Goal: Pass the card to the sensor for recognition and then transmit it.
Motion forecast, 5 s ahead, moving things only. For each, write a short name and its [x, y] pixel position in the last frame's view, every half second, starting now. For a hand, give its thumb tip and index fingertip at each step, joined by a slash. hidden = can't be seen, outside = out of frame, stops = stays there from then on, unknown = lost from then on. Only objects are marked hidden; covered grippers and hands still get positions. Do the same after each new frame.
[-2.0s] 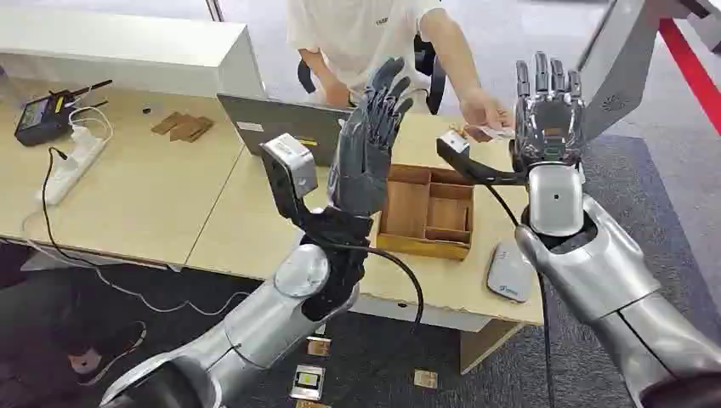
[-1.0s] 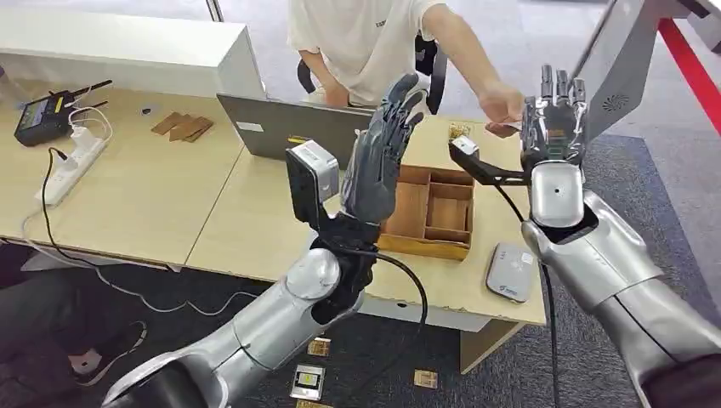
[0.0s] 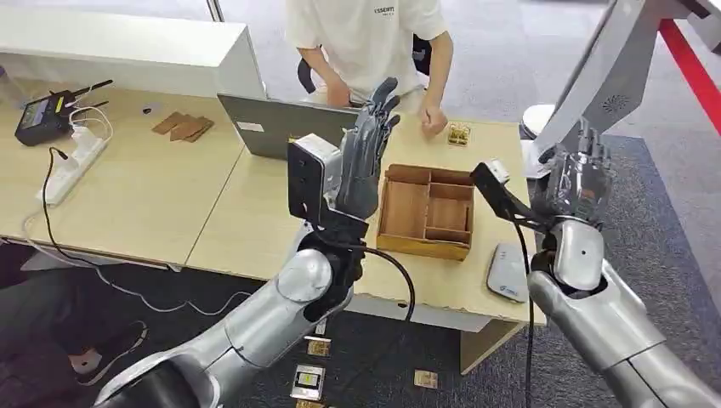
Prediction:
white card: [550, 154] [552, 220] [543, 227] [534, 241] [525, 255] [522, 261] [522, 265] [516, 269] [509, 272] [507, 270] [524, 242]
left robot hand: [346, 132]/[394, 80] [330, 127]/[376, 74] [320, 124]/[368, 68] [321, 126]/[371, 70] [323, 127]/[374, 72] [325, 128]/[375, 73] [326, 128]/[376, 74] [330, 128]/[380, 74] [333, 128]/[386, 74] stops
right robot hand: [558, 152]/[584, 119] [564, 206]/[594, 170] [549, 211]/[573, 176] [541, 224]/[564, 193] [533, 237]/[554, 211] [532, 245]/[553, 220] [533, 250]/[554, 226] [526, 254]/[546, 229] [517, 257]/[536, 231] [515, 255]/[534, 228] [534, 226]/[559, 199]

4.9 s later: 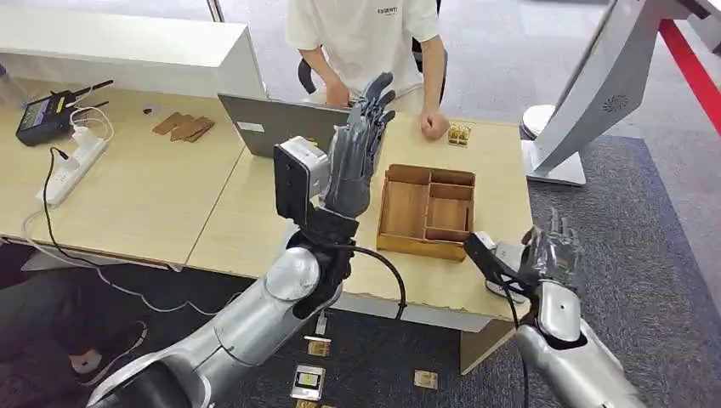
white card: [522, 254] [534, 197] [511, 174] [489, 150] [466, 126] [443, 126] [420, 125] stops
left robot hand: [337, 128]/[390, 76] [339, 134]/[388, 81] [351, 136]/[403, 83] [364, 138]/[418, 85] [376, 140]/[434, 87] [365, 139]/[418, 86] [354, 138]/[403, 86] [342, 132]/[392, 78] [339, 130]/[392, 75] [345, 130]/[400, 75] [351, 132]/[407, 76]
right robot hand: [530, 236]/[554, 210] [553, 187]/[579, 154] [541, 171]/[560, 139] [529, 154]/[541, 123] [517, 137]/[522, 107] [515, 153]/[523, 115] [513, 168]/[524, 123] [482, 204]/[490, 160] [453, 238]/[458, 188] [451, 250]/[454, 197] [457, 249]/[460, 200]
human hand on the right: [424, 126]/[430, 136] [443, 123]/[435, 139] [450, 121]/[446, 137] [458, 119]/[457, 135] [465, 117]/[469, 133] [439, 115]/[446, 126] [413, 113]/[424, 120] stops

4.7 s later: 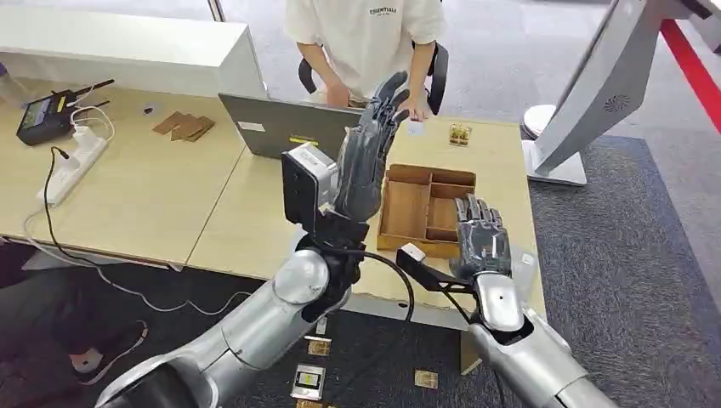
wooden organizer box: [427, 211] [427, 211] [427, 211] [427, 211] [427, 212] [428, 217] [430, 222] [430, 224] stops
left robot hand: [348, 131]/[404, 74] [353, 133]/[408, 78] [358, 135]/[413, 81] [365, 137]/[422, 85] [367, 135]/[425, 80] [371, 137]/[428, 83] [374, 139]/[430, 86] [376, 141]/[432, 88] stops
right robot hand: [455, 250]/[458, 200] [458, 249]/[461, 201] [459, 247]/[462, 202] [454, 243]/[455, 203] [449, 230]/[461, 202] [450, 230]/[462, 202] [451, 230]/[464, 203] [451, 227]/[463, 202] [449, 222]/[461, 201] stops

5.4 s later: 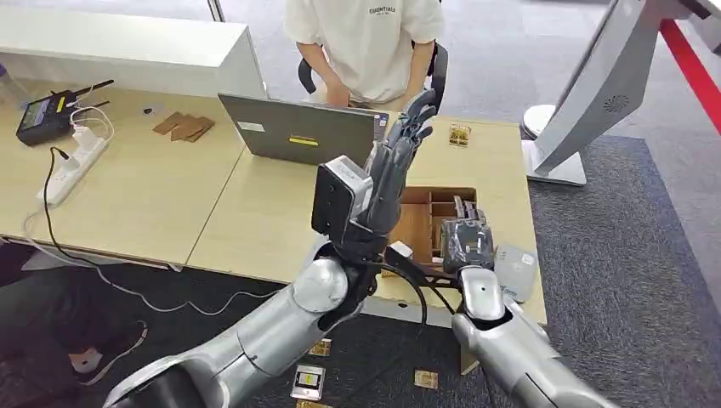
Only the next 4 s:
brown card: hidden hidden hidden [484, 133] hidden hidden [462, 133] stops
left robot hand: [377, 144]/[433, 92] [390, 139]/[445, 94] [402, 133]/[457, 96] [415, 127]/[469, 98] [428, 137]/[481, 101] [428, 142]/[482, 106] [391, 159]/[440, 108] [361, 150]/[415, 92] [342, 144]/[400, 82]
right robot hand: [447, 224]/[457, 197] [461, 181]/[475, 146] [475, 138]/[493, 95] [489, 95]/[511, 44] [478, 81]/[497, 39] [478, 60]/[493, 52] [475, 163]/[542, 109] [518, 171]/[609, 118] [543, 176]/[650, 123]
human hand on the right: [400, 109]/[408, 118] [425, 114]/[433, 124] [449, 118]/[457, 129] [474, 123]/[482, 134] [466, 108]/[477, 122] [458, 106]/[469, 119] [453, 124]/[470, 139] [449, 130]/[463, 141] [446, 134]/[460, 143]

